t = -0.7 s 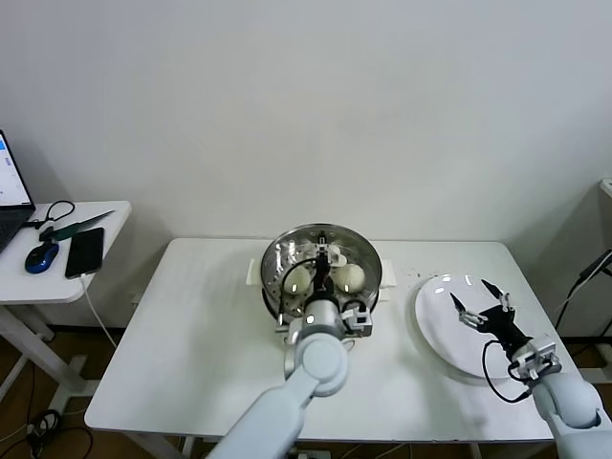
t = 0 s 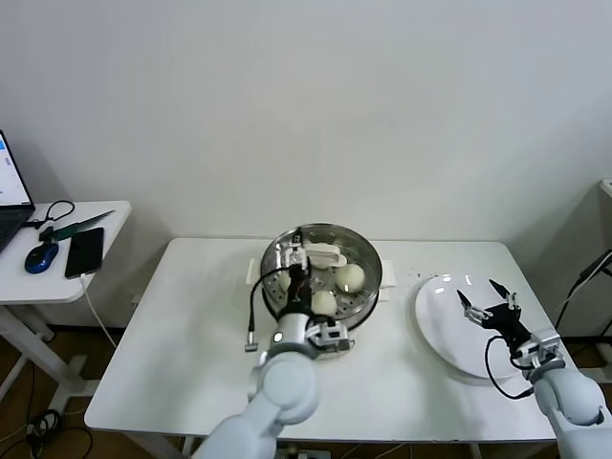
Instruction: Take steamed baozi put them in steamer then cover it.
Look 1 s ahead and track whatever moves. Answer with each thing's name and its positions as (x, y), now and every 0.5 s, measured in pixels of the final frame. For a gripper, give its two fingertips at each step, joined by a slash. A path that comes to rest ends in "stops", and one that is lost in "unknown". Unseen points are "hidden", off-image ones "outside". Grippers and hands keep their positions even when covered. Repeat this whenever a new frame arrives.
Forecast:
robot's left gripper: (301, 228)/(310, 257) (251, 238)/(275, 264) (196, 264)/(236, 279)

